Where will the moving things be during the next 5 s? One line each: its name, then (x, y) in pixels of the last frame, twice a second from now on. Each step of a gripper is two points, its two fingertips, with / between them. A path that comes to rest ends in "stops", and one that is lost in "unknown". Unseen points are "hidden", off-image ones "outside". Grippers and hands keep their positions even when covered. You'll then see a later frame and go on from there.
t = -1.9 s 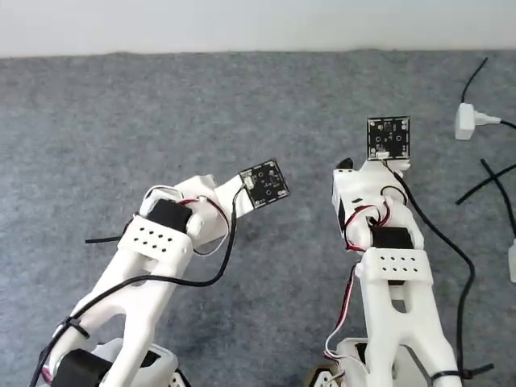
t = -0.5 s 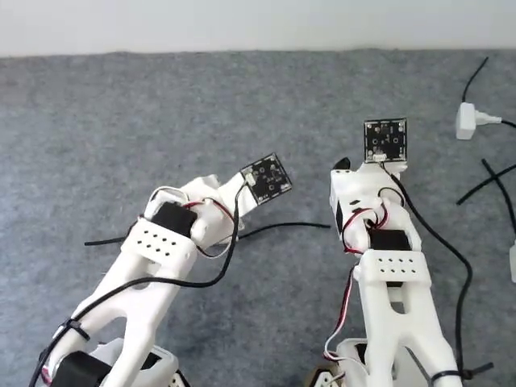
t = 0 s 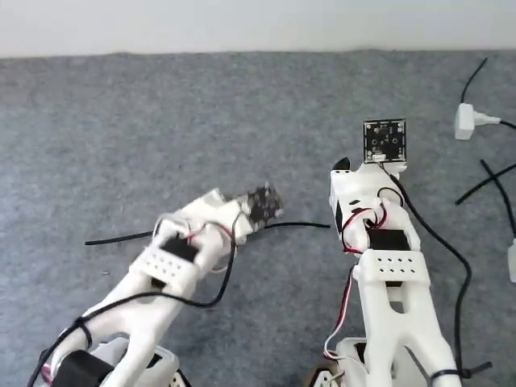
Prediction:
white socket with black cord: (198, 226) (198, 226) (198, 226) (198, 224) (198, 223) (198, 221) (196, 219) (188, 212) (182, 210) stops
white plug with black cord: (223, 241) (223, 241) (220, 239) (220, 238) (220, 236) (219, 235) (216, 232) (200, 223) (195, 220) stops
left gripper: (216, 210)/(226, 235) (214, 215)/(226, 242) (218, 221)/(218, 248) (218, 223)/(218, 249) (218, 225)/(219, 249) (218, 227)/(219, 249) (213, 223)/(217, 239) (189, 208)/(206, 221) (160, 203)/(184, 212) (148, 214)/(171, 223) (136, 224)/(157, 233)

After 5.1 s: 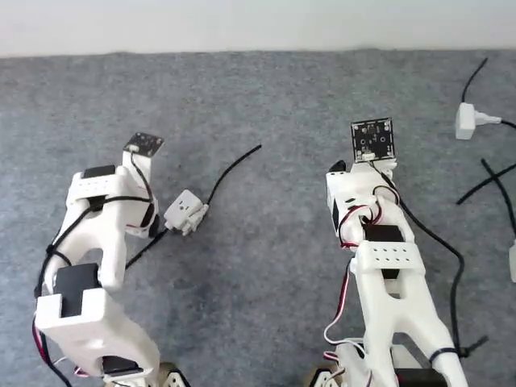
white socket with black cord: (182, 210) (170, 217) (169, 218) (169, 218) (169, 218) (169, 218) (168, 218) (165, 221) (172, 228) (198, 251) (210, 261)
white plug with black cord: (195, 220) (195, 220) (195, 220) (195, 220) (195, 220) (190, 216) (186, 213) stops
left gripper: (134, 227)/(155, 235) (175, 258)/(190, 268) (185, 239)/(201, 253) (187, 213)/(204, 228) (213, 187)/(229, 202) (185, 182)/(197, 192) (157, 180)/(165, 185) (125, 188)/(133, 193) (139, 211)/(147, 217) (167, 236)/(174, 243) (163, 226)/(169, 238)

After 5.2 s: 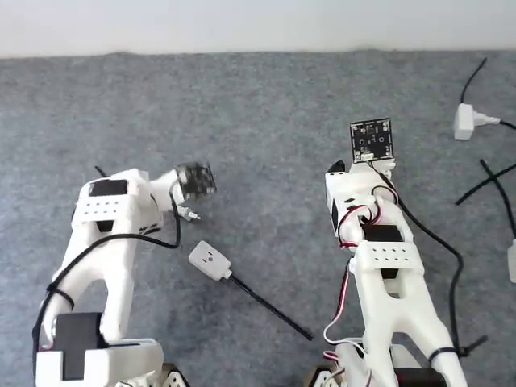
white plug with black cord: (182, 212) (182, 212) (182, 211) (182, 210) (181, 210) hidden hidden (234, 181) (250, 186) hidden (267, 193)
left gripper: (152, 213)/(158, 228) (164, 200)/(161, 225) (168, 201)/(165, 222) (172, 202)/(169, 218) (173, 199)/(171, 212) (165, 180)/(164, 194) (193, 177)/(192, 192) (222, 174)/(223, 190) (241, 179)/(242, 194) (253, 186)/(254, 201) (261, 188)/(262, 203)
right gripper: (341, 160)/(361, 158) (341, 160)/(361, 158) (341, 160)/(361, 158) (341, 160)/(361, 158) (339, 160)/(360, 158) (331, 162)/(352, 159) (297, 153)/(324, 140) (274, 170)/(304, 153) (278, 181)/(308, 166) (281, 183)/(310, 168) (292, 180)/(317, 165)

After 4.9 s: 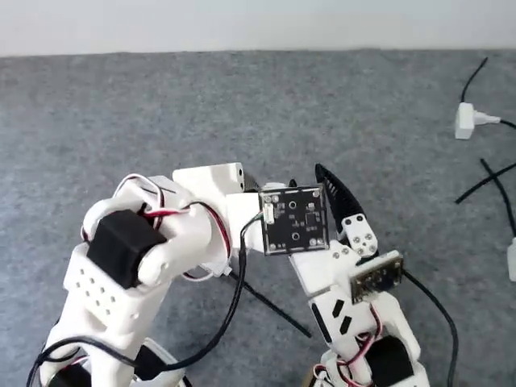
left gripper: (260, 186)/(261, 202) (265, 194)/(266, 209) (266, 195)/(267, 210) (245, 200)/(245, 214) (223, 208)/(225, 220) (203, 227)/(214, 234) (202, 233)/(213, 240) (201, 239)/(212, 246) (199, 244)/(210, 250) (189, 242)/(201, 248) (180, 241)/(192, 246)
right gripper: (292, 180)/(318, 164) (290, 180)/(316, 165) (289, 180)/(314, 164) (319, 176)/(344, 166) (342, 173)/(368, 168) (338, 176)/(363, 170) (329, 179)/(354, 172) (321, 182)/(346, 174) (314, 184)/(339, 175) stops

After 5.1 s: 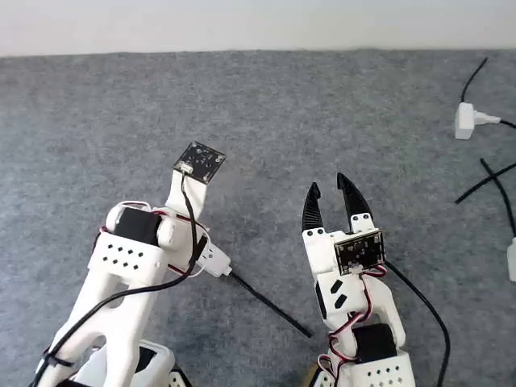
left gripper: (178, 240)/(190, 246) (187, 245)/(199, 252) (196, 251)/(207, 257) (195, 250)/(206, 257) (194, 249)/(205, 256) (193, 250)/(205, 256) (193, 251)/(204, 257) (194, 249)/(205, 255) (198, 246)/(209, 252) stops

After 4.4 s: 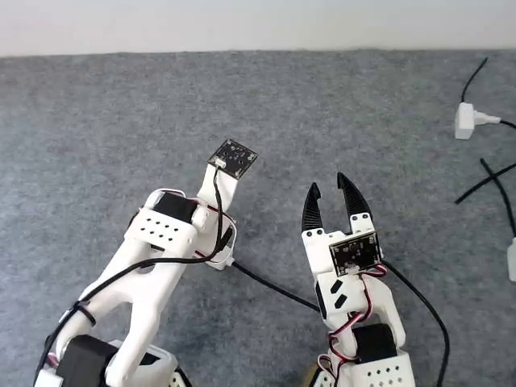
white socket with black cord: (212, 252) (212, 253) (212, 253) (212, 253) (212, 254) (212, 254) (209, 257) (206, 261) (206, 255) (207, 246) (206, 248)
white plug with black cord: hidden hidden hidden hidden hidden hidden hidden (199, 253) (199, 255) (199, 262) (198, 269)
left gripper: (201, 243)/(212, 249) (200, 244)/(211, 250) (199, 245)/(211, 251) (199, 245)/(210, 252) (200, 246)/(211, 251) (200, 246)/(212, 251) (198, 248)/(211, 253) (194, 250)/(209, 256) (188, 240)/(212, 246) (175, 231)/(213, 237) (162, 241)/(206, 248)

